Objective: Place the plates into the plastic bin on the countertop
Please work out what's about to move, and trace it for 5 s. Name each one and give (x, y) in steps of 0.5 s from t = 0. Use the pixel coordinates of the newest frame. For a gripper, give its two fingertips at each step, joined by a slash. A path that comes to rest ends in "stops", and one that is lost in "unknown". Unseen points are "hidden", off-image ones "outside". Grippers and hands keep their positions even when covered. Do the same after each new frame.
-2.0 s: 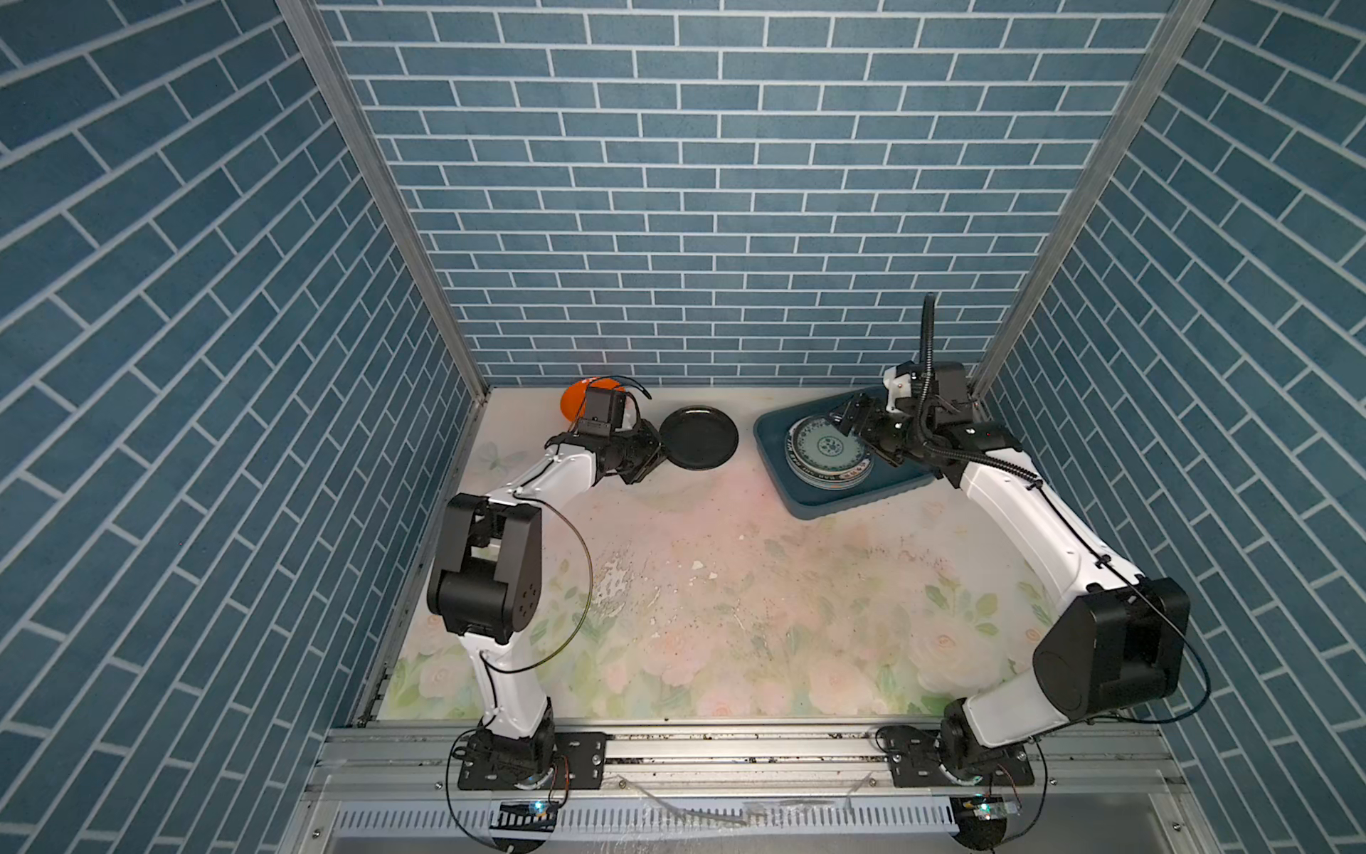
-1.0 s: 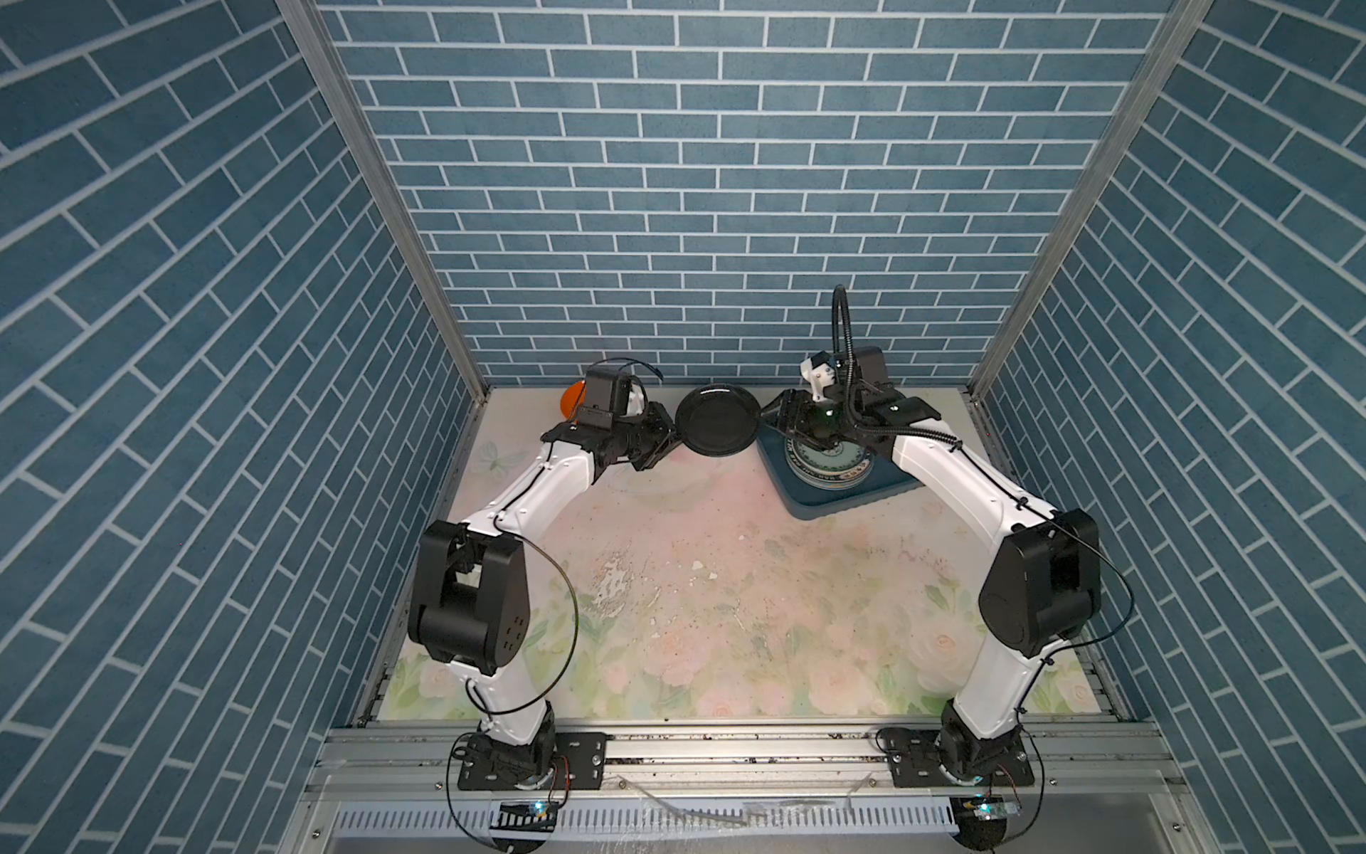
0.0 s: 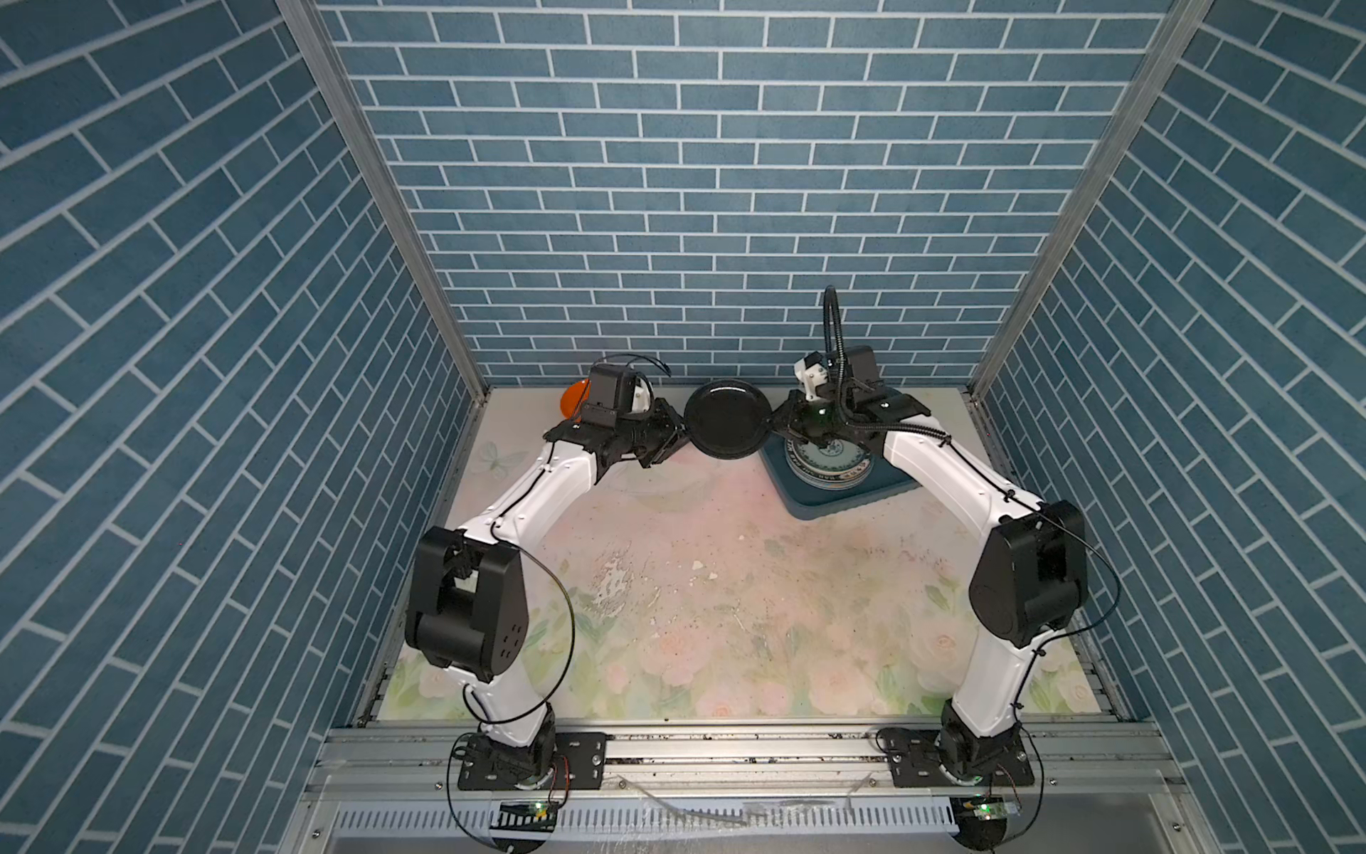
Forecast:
black plate: (728, 421) (730, 429) (774, 429) (813, 430) (820, 433) (826, 436) stops
robot's left gripper: (693, 434)/(699, 427) (682, 435)/(704, 411) (678, 429)/(705, 402) (671, 426)/(701, 397) (666, 424)/(696, 394) (663, 421)/(692, 392) (662, 422)/(691, 392) (658, 423)/(687, 393) (629, 429)/(659, 394) (595, 449)/(621, 411) (581, 455)/(602, 417)
robot's right gripper: (762, 422)/(764, 423) (767, 429)/(769, 430) (811, 434)/(813, 435) (848, 435)/(850, 436) (854, 445)/(855, 447) (859, 441)/(861, 443) (858, 443)/(860, 445) (851, 439)/(869, 452) (847, 422)/(878, 442) (794, 389)/(825, 403) (766, 379)/(797, 391)

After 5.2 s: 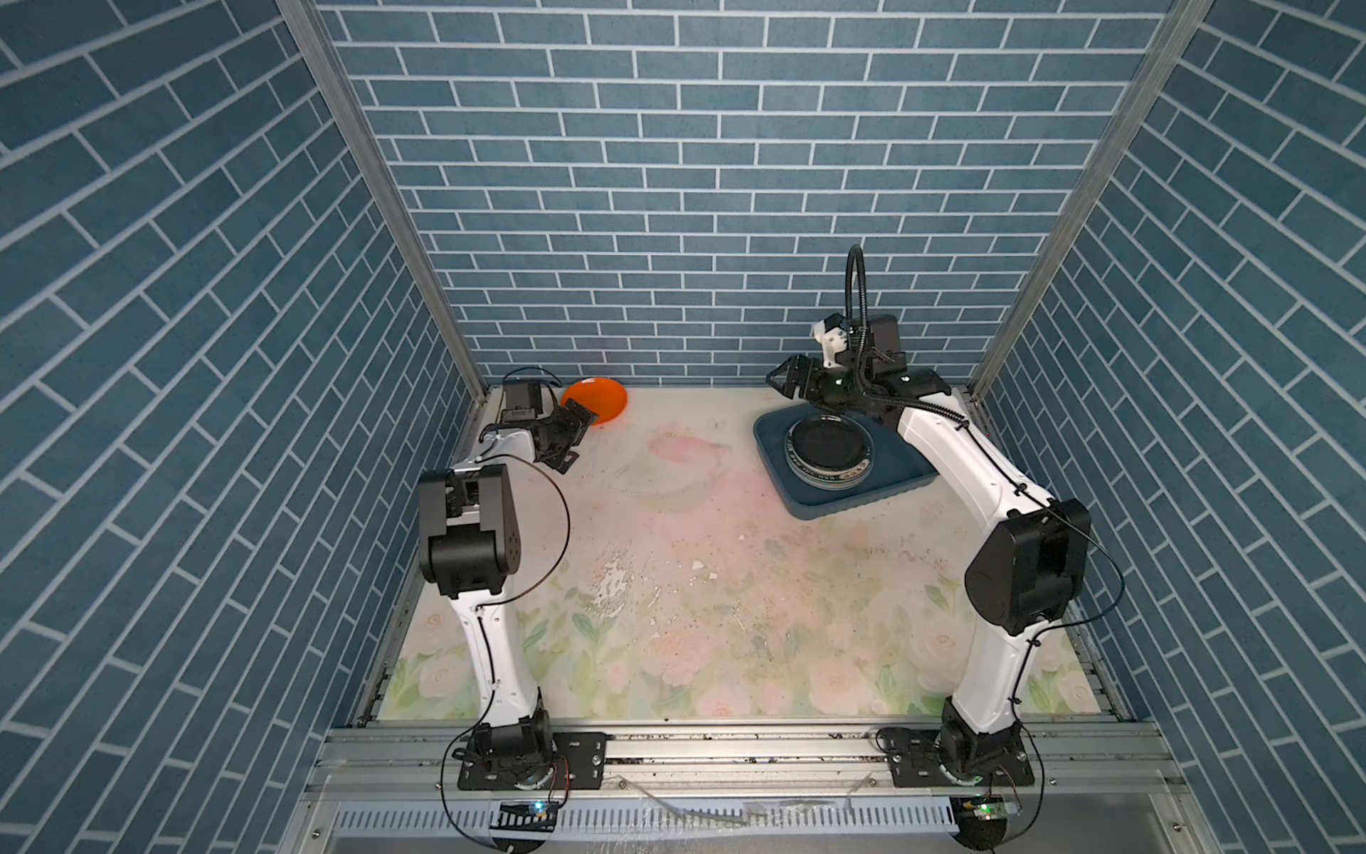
orange plate: (593, 401) (593, 401) (594, 401) (595, 400) (596, 403) (601, 415) (628, 407) (676, 401) (703, 403) (709, 401) (715, 403)
robot's left gripper: (577, 452)/(596, 415) (579, 439)/(591, 408) (581, 426)/(586, 405) (581, 423)/(582, 415) (581, 422)/(582, 419) (586, 445)/(587, 442) (610, 428)/(611, 425) (655, 429)/(657, 426) (675, 424)/(676, 422) stops
robot's right gripper: (768, 378)/(800, 391) (776, 366)/(811, 380) (778, 368)/(813, 382) (783, 370)/(819, 385) (785, 370)/(821, 385) (780, 387)/(815, 401) (771, 392)/(799, 406) (748, 409)/(775, 420) (745, 404)/(770, 414) (745, 406)/(760, 413) (750, 408)/(752, 409)

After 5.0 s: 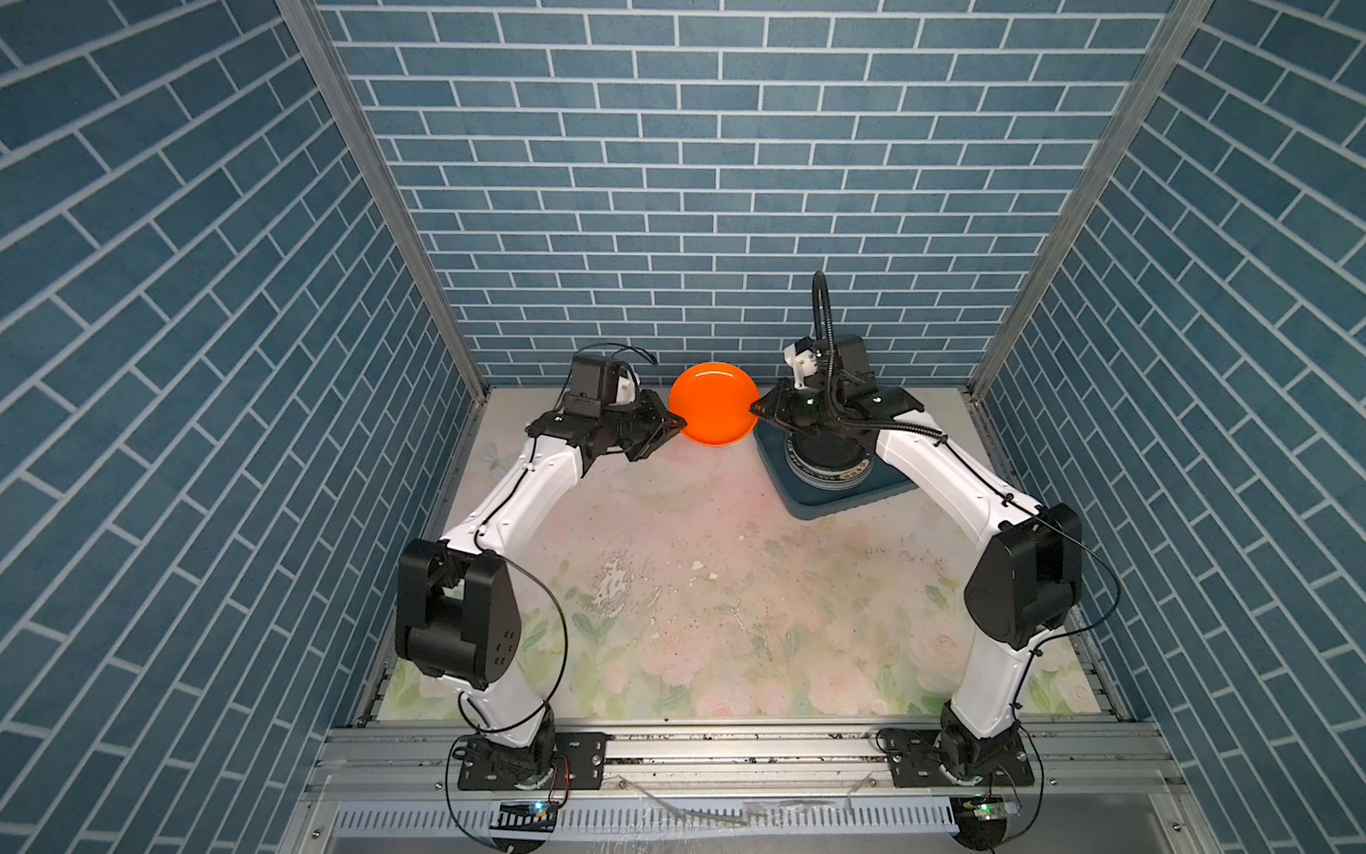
orange plate: (715, 404) (723, 407) (761, 414) (799, 421) (822, 430) (828, 435) stops
robot's left gripper: (682, 424)/(685, 421) (664, 427)/(690, 396) (633, 420)/(668, 389) (624, 430)/(660, 399) (617, 433)/(655, 401) (616, 435)/(654, 403) (612, 437)/(652, 406) (612, 440)/(652, 409) (581, 439)/(626, 416) (508, 489)/(563, 472) (491, 529)/(547, 513)
robot's right gripper: (750, 408)/(752, 409) (750, 412)/(752, 413) (775, 422)/(777, 423) (836, 430)/(837, 431) (856, 440)/(858, 442) (859, 444)/(861, 445) (857, 441)/(862, 445) (852, 438)/(875, 454) (893, 426)/(933, 445) (944, 490)/(999, 509) (941, 511)/(996, 530)

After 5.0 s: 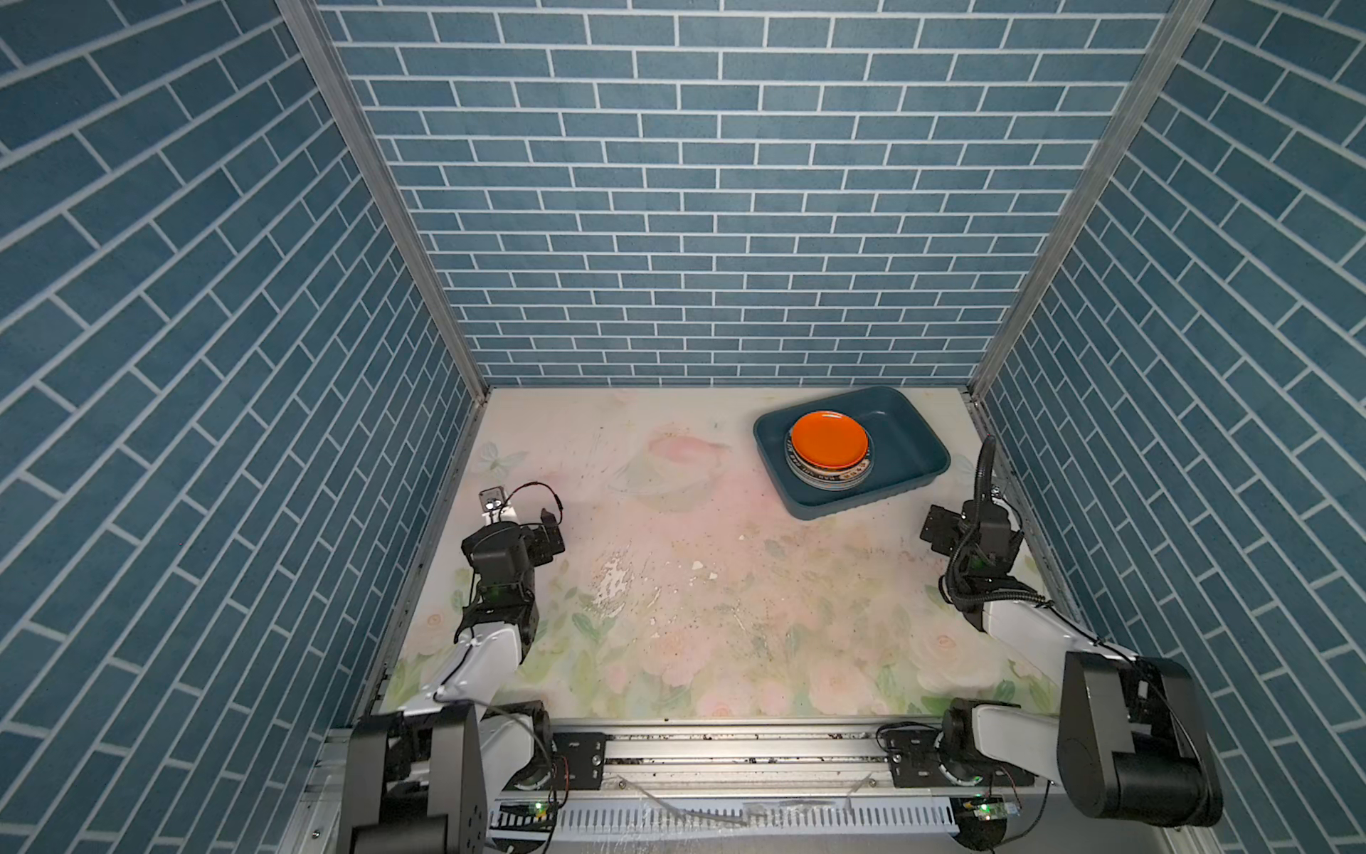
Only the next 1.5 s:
robot's left gripper: (489, 529)/(545, 513) (526, 512)/(579, 507) (530, 502)/(583, 500) (536, 499)/(589, 500)
robot's right gripper: (942, 511)/(998, 530) (923, 509)/(975, 523) (919, 502)/(971, 515) (908, 501)/(959, 509)

